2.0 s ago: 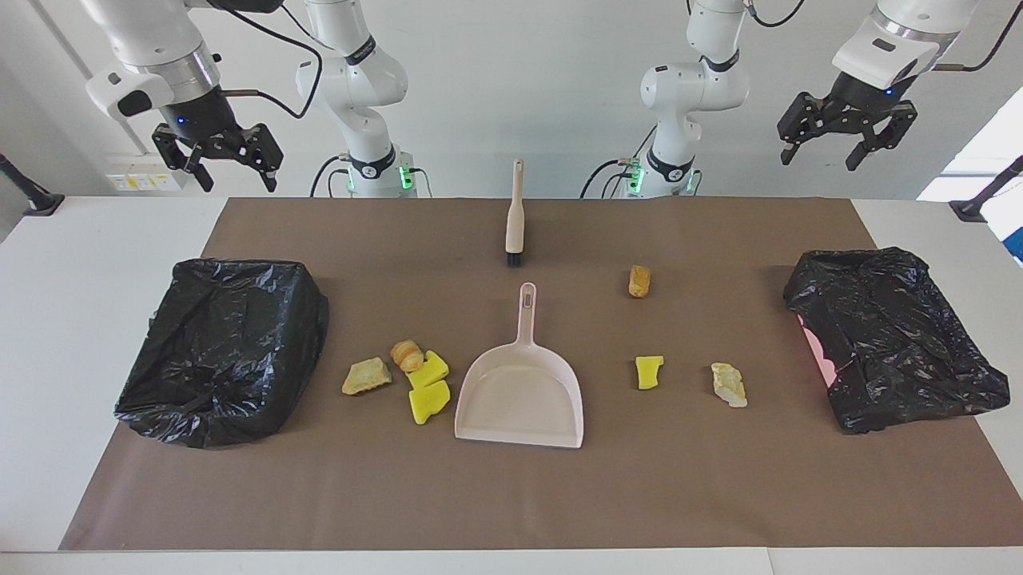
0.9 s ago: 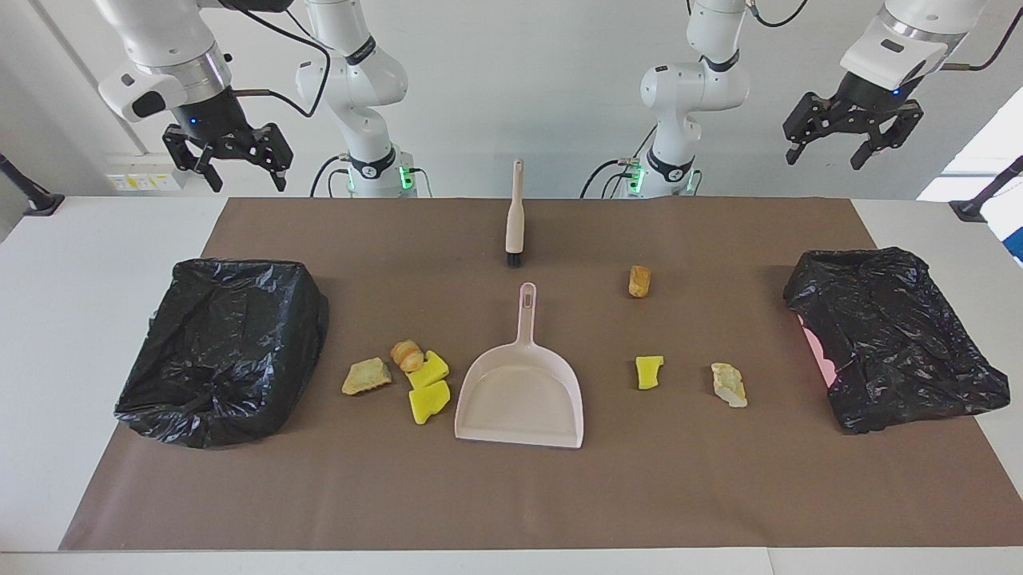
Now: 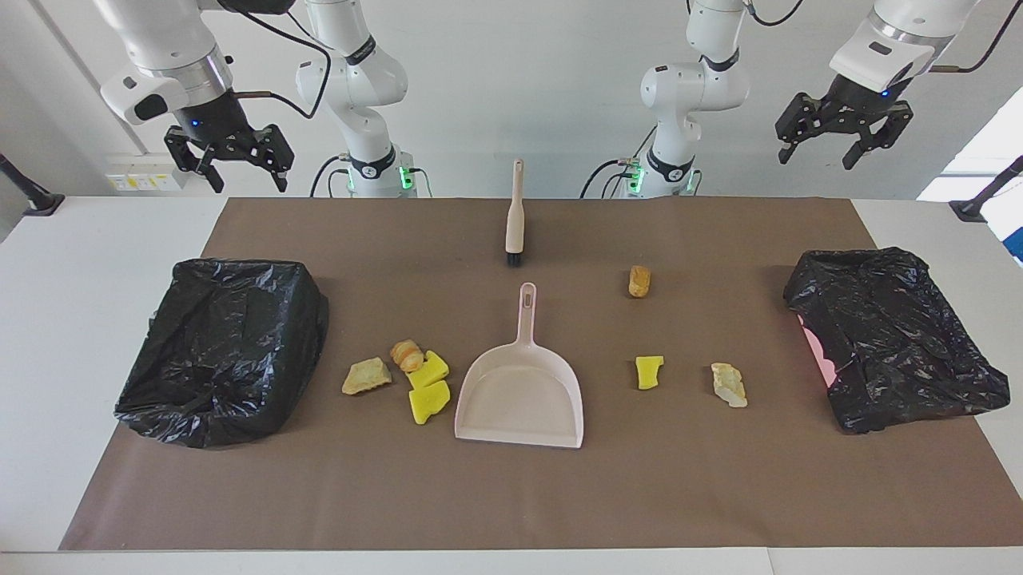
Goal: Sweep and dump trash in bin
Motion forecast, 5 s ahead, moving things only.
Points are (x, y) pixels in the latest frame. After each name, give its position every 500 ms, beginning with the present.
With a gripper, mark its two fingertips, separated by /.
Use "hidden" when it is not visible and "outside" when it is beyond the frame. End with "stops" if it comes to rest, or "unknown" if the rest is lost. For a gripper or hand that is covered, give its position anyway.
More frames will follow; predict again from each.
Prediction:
pink dustpan: (519, 388) (519, 388) (519, 388) (519, 388) (519, 388) (519, 388) (519, 388) (519, 388) (519, 388) (519, 382) (519, 349)
beige hand brush: (515, 216) (515, 216) (515, 216) (515, 216) (515, 216) (515, 216) hidden hidden hidden (586, 217) (663, 267)
robot's left gripper: (786, 159)/(847, 164) (760, 158)/(820, 164) (676, 152)/(730, 161) (585, 161)/(632, 167) (543, 167)/(585, 173) (510, 177)/(547, 182) (499, 187)/(534, 190) (507, 192)/(526, 193) (523, 191)/(533, 191) (571, 185)/(581, 183) (643, 229)/(655, 227)
robot's right gripper: (223, 189)/(282, 188) (224, 190)/(283, 189) (242, 196)/(300, 196) (270, 257)/(326, 260) (384, 333)/(434, 337) (455, 342)/(502, 344) (495, 340)/(541, 340) (500, 319)/(543, 319) (510, 315)/(539, 315) (511, 320)/(526, 319) (467, 277)/(481, 270)

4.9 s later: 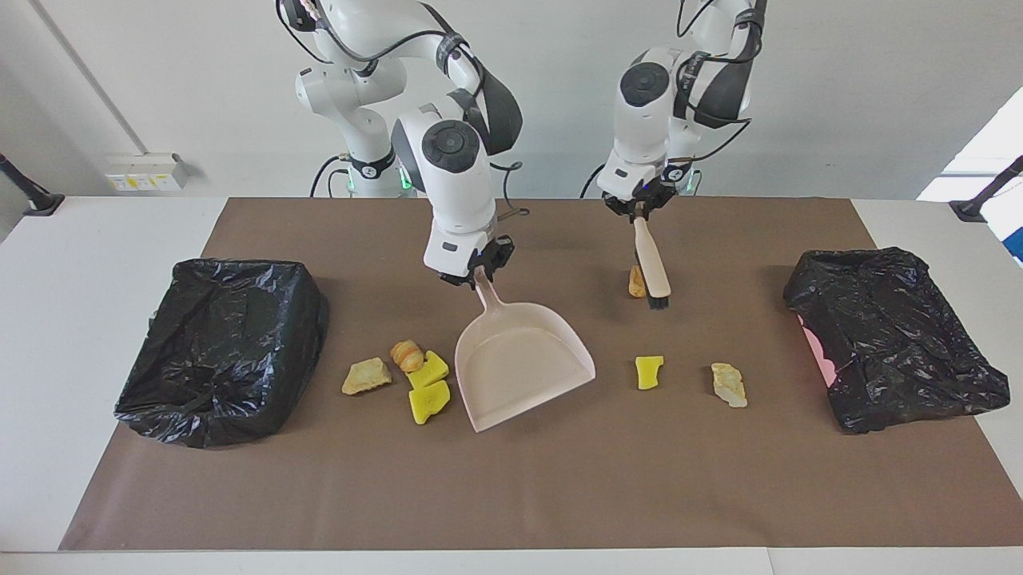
pink dustpan: (518, 356) (526, 319) (535, 299) (543, 304) stops
beige hand brush: (649, 256) (724, 318) (773, 372) (751, 392) (673, 369) (596, 325) (580, 297) (652, 283) (668, 270) (642, 283) (592, 286)
brown oval nugget: (639, 281) (639, 281) (639, 281) (639, 281) (639, 281) hidden (639, 281) (639, 281) (639, 281) (619, 288) (564, 295)
small yellow sponge piece: (649, 371) (649, 371) (649, 371) (649, 371) (629, 359) (555, 316) (526, 302) (526, 302) (526, 302) (526, 302) (529, 319)
pale bread chunk: (729, 383) (729, 383) (729, 383) (717, 377) (665, 348) (607, 307) (601, 308) (601, 308) (601, 308) (601, 308) (567, 327)
robot's left gripper: (629, 219)/(640, 217) (708, 281)/(721, 280) (766, 340)/(779, 339) (745, 351)/(758, 353) (676, 332)/(688, 336) (608, 287)/(619, 292) (586, 259)/(596, 263) (640, 242)/(652, 242) (644, 236)/(654, 232) (617, 256)/(626, 253) (583, 251)/(593, 251)
robot's right gripper: (476, 289)/(490, 283) (462, 267)/(472, 255) (463, 274)/(469, 262) (479, 279)/(484, 268) stops

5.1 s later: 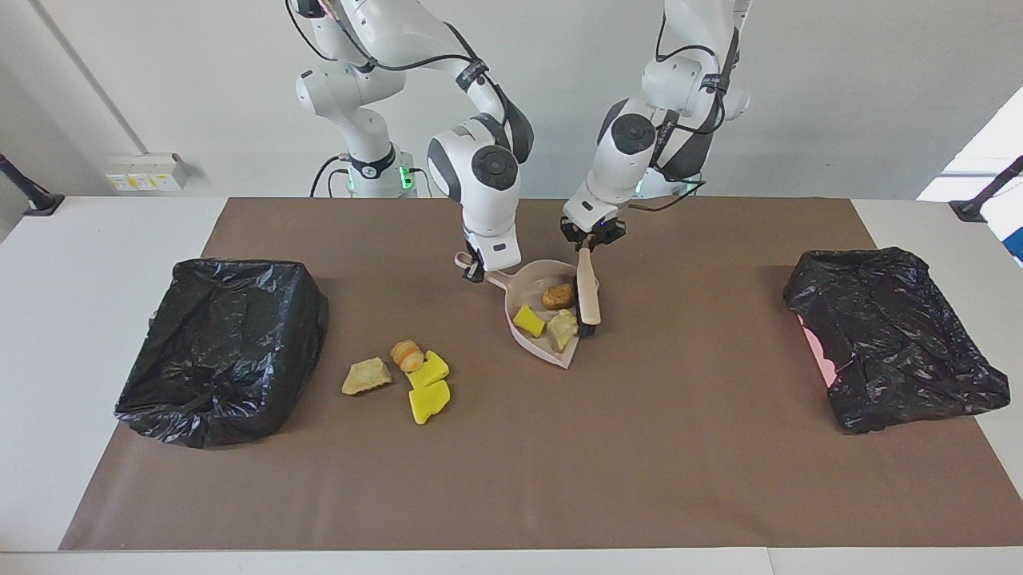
pink dustpan: (545, 305) (545, 305) (536, 304) (419, 283) (301, 290) (215, 304) (178, 306) (174, 304) (157, 298) (167, 264) (223, 272)
beige hand brush: (587, 286) (591, 283) (615, 278) (577, 251) (551, 228) (543, 219) stops
brown oval nugget: (558, 295) (545, 300) (536, 299) (421, 277) (308, 281) (224, 294) (219, 297) (269, 301) stops
small yellow sponge piece: (529, 321) (523, 319) (512, 318) (389, 296) (268, 301) (180, 316) (161, 324) (192, 323) (207, 318) (237, 309) hidden
pale bread chunk: (563, 329) (552, 334) (540, 334) (418, 316) (296, 322) (216, 335) (201, 336) (240, 331) (242, 336) (231, 340) (230, 340)
robot's left gripper: (578, 250)/(589, 250) (582, 246)/(593, 247) (607, 241)/(618, 241) (571, 222)/(581, 221) (536, 199)/(546, 198) (530, 192)/(540, 192) (523, 193)/(544, 191) (527, 200)/(568, 201) (604, 214)/(656, 220) (728, 197)/(789, 203) (778, 175)/(840, 178)
robot's right gripper: (479, 279)/(485, 268) (479, 279)/(485, 268) (468, 274)/(475, 263) (353, 239)/(363, 227) (217, 240)/(231, 229) (104, 257)/(119, 245) (71, 267)/(85, 254) (74, 281)/(81, 265) (54, 276)/(58, 259) (63, 225)/(69, 209) (142, 227)/(153, 214)

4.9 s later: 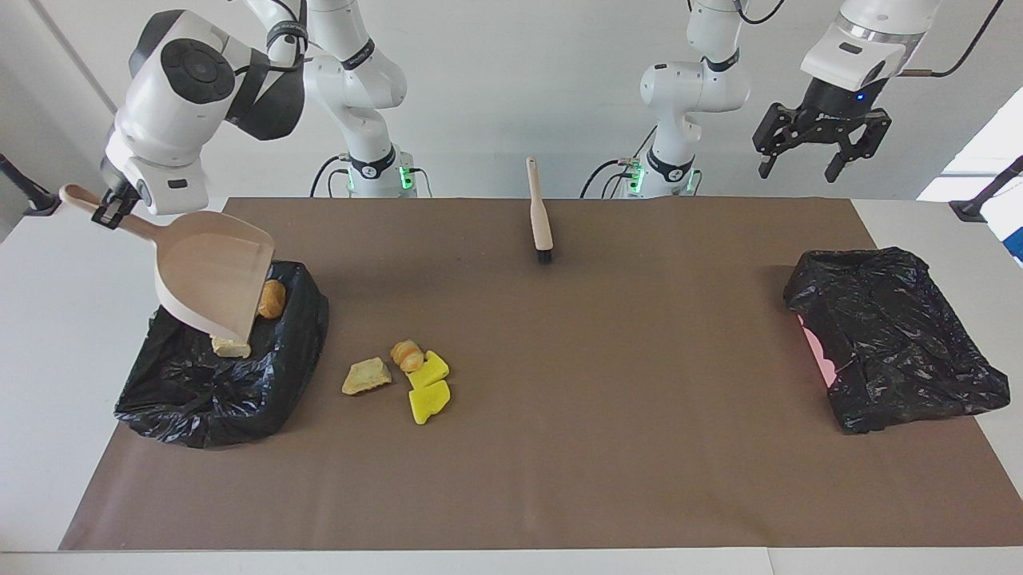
pink dustpan: (203, 268) (311, 289) (451, 322) (491, 352) (564, 384) (561, 396) stops
robot's left gripper: (770, 175)/(832, 178) (788, 172)/(850, 177) (787, 177)/(849, 182) (788, 173)/(851, 178) (785, 166)/(846, 171) (786, 166)/(848, 171) (788, 167)/(850, 172) (787, 168)/(849, 172) (774, 187)/(837, 193) (678, 255)/(735, 264) (590, 304)/(641, 309)
robot's right gripper: (114, 225)/(125, 211) (275, 237)/(289, 228) (413, 248)/(429, 243) (504, 294)/(520, 292) (547, 314)/(562, 312) (543, 327)/(558, 325) (540, 328)/(558, 326) (525, 320)/(570, 315) (505, 283)/(551, 278) (512, 232)/(554, 226) (519, 192)/(557, 186)

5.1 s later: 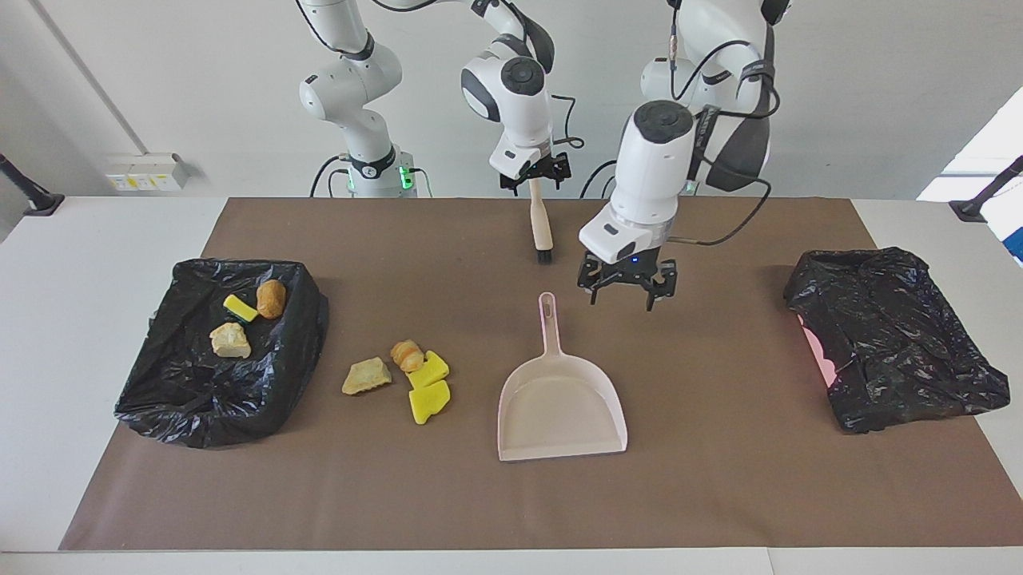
pink dustpan: (559, 402) (559, 402) (559, 402) (559, 402) (560, 402) (564, 398) (561, 377) (546, 355) (543, 347) (540, 340) (540, 335)
beige hand brush: (540, 216) (540, 216) (540, 216) (540, 216) (538, 216) (513, 223) (454, 246) (372, 299) (355, 352) (369, 368) (406, 362)
tan bread wedge: (366, 375) (366, 375) (366, 375) (366, 375) (366, 375) (366, 375) (366, 375) (366, 375) (373, 373) (392, 366) (427, 357)
small croissant piece: (408, 355) (408, 355) (408, 355) (408, 355) (408, 355) (408, 355) (408, 355) (408, 355) (408, 355) (420, 349) (448, 337)
yellow sponge block: (428, 371) (428, 371) (428, 371) (428, 371) (428, 371) (428, 371) (428, 371) (428, 371) (428, 371) (434, 370) (457, 367)
robot's left gripper: (581, 308)/(630, 313) (534, 323)/(579, 327) (535, 331)/(570, 334) (540, 333)/(565, 335) (548, 335)/(563, 337) (586, 316)/(601, 321) (600, 313)/(609, 325) (599, 316)/(605, 329) (599, 316)/(604, 328) (595, 308)/(600, 320) (596, 305)/(601, 317)
robot's right gripper: (521, 190)/(558, 184) (516, 188)/(551, 183) (516, 188)/(550, 183) (528, 189)/(538, 188) (524, 192)/(534, 191) (476, 198)/(487, 197) (407, 237)/(419, 238) (328, 295)/(342, 296) (320, 324)/(333, 323) (359, 322)/(371, 320) (408, 314)/(420, 312)

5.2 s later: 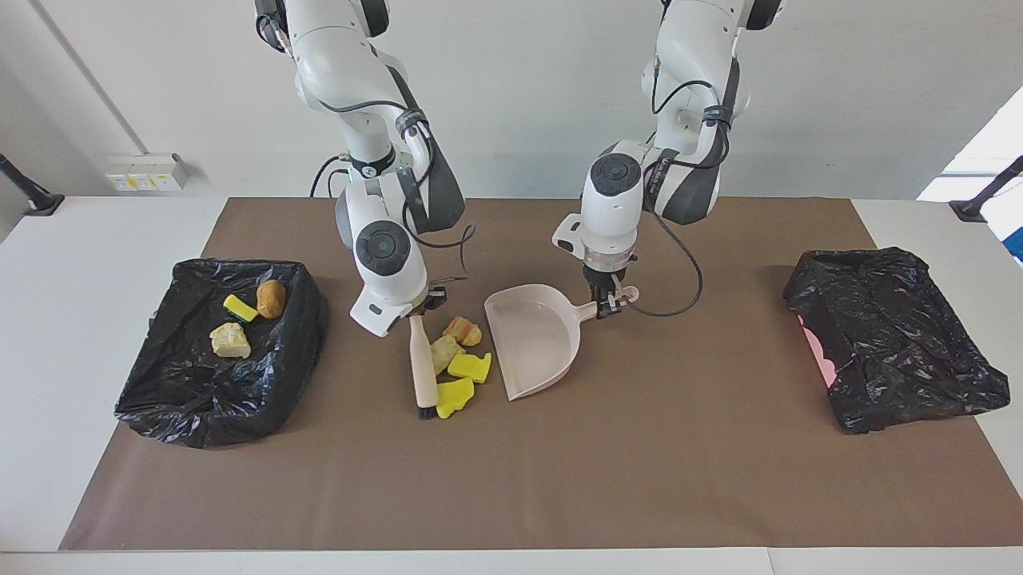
beige hand brush: (422, 359) (503, 342) (460, 318) (434, 302) (464, 309) (493, 315) (471, 313) (457, 346) (487, 363) (493, 347) (484, 331)
tan bread wedge: (443, 353) (522, 331) (518, 332) (515, 334) (521, 334) (542, 336) (544, 339) (546, 342) (548, 340) (553, 329) (558, 329)
small croissant piece: (462, 332) (475, 324) (475, 324) (475, 324) (487, 326) (520, 331) (518, 334) (520, 338) (522, 338) (525, 337) (529, 334)
yellow sponge block: (470, 366) (538, 359) (530, 361) (524, 363) (527, 363) (538, 366) (541, 369) (547, 371) (553, 367) (563, 356) (567, 355)
yellow sponge wedge: (454, 396) (520, 387) (510, 388) (502, 390) (502, 390) (502, 390) (504, 392) (515, 390) (529, 384) (537, 374) (539, 372)
robot's right gripper: (431, 310)/(443, 308) (495, 299)/(506, 296) (470, 265)/(482, 263) (420, 255)/(432, 255) (467, 269)/(478, 268) (483, 266)/(494, 264) (411, 294)/(422, 290) (428, 332)/(439, 326) (472, 315)/(483, 309) (472, 306)/(484, 302) (469, 284)/(481, 283)

